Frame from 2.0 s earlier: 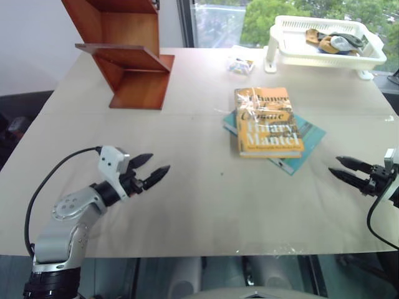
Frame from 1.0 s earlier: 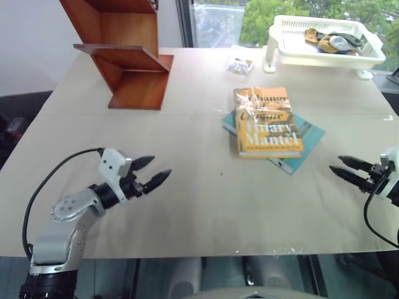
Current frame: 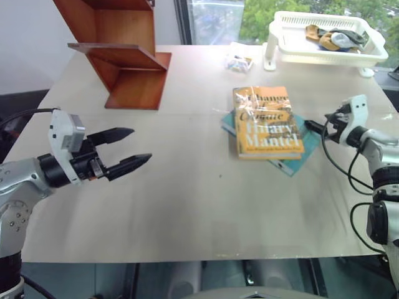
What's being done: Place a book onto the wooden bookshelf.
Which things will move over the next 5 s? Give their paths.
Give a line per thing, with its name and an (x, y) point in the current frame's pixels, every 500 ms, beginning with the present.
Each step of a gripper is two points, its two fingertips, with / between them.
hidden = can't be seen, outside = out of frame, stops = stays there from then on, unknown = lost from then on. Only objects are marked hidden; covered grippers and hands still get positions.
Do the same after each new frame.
orange hardcover book: (267, 121) (253, 126) (236, 148) (232, 151) (223, 151) (208, 149) (208, 149) (208, 149) (208, 149) (207, 150) (205, 151)
teal hardcover book: (273, 131) (262, 135) (245, 154) stops
left gripper: (134, 130)/(152, 155) (134, 137)/(153, 162) (133, 136)/(152, 161) (134, 134)/(152, 160) (134, 136)/(152, 162) (135, 142)/(153, 166) (143, 133)/(155, 143) (160, 143)/(168, 149) (175, 154)/(182, 169) (188, 159)/(194, 179) (198, 162)/(204, 184)
right gripper: (325, 116)/(305, 122) (299, 123)/(282, 135) (281, 137)/(268, 154) (278, 133)/(268, 150) (261, 126)/(255, 151) (247, 125)/(242, 149) (266, 128)/(261, 154) (276, 120)/(264, 145) (261, 115)/(249, 136) (251, 112)/(239, 133) (246, 112)/(235, 133)

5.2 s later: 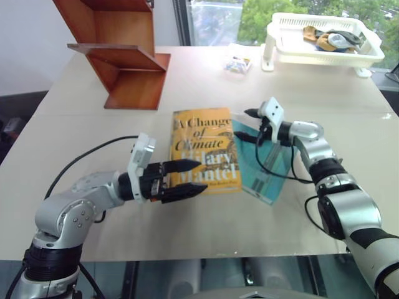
orange hardcover book: (204, 151) (204, 151) (204, 151) (204, 151) (204, 150) (200, 118) (192, 66) (185, 14) (154, 9) (137, 20) (121, 30)
left gripper: (201, 163)/(208, 186) (184, 149)/(186, 165) (159, 131)/(157, 137) (176, 130)/(171, 141) (187, 132)/(182, 143) outside outside outside outside outside (125, 30)/(123, 39)
right gripper: (244, 111)/(234, 133) (269, 113)/(261, 138) (300, 116)/(296, 145) (309, 114)/(304, 144) (317, 114)/(310, 144) (324, 109)/(317, 137) (330, 97)/(325, 124) (336, 85)/(333, 110) (345, 77)/(348, 101) (349, 76)/(355, 99) (354, 74)/(361, 96)

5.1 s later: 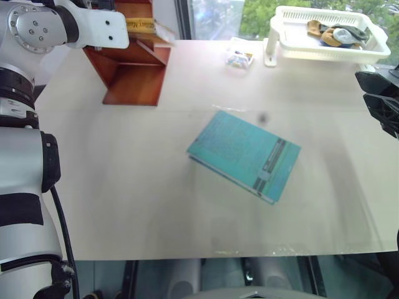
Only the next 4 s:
orange hardcover book: (118, 32) (120, 33) (121, 34) (128, 34) stops
left gripper: (125, 30)/(123, 39) (112, 17)/(110, 41) (119, 26)/(125, 58) (171, 64)/(192, 91) (172, 52)/(196, 67) (173, 46)/(200, 52) (180, 88)/(203, 103) (141, 153)/(166, 162) (133, 171)/(160, 179)
right gripper: (355, 73)/(363, 96) (355, 73)/(362, 95) (354, 72)/(362, 94) (355, 77)/(367, 99) (354, 80)/(367, 103) (352, 83)/(366, 107) (340, 101)/(347, 123) (328, 140)/(318, 156) (328, 150)/(317, 168)

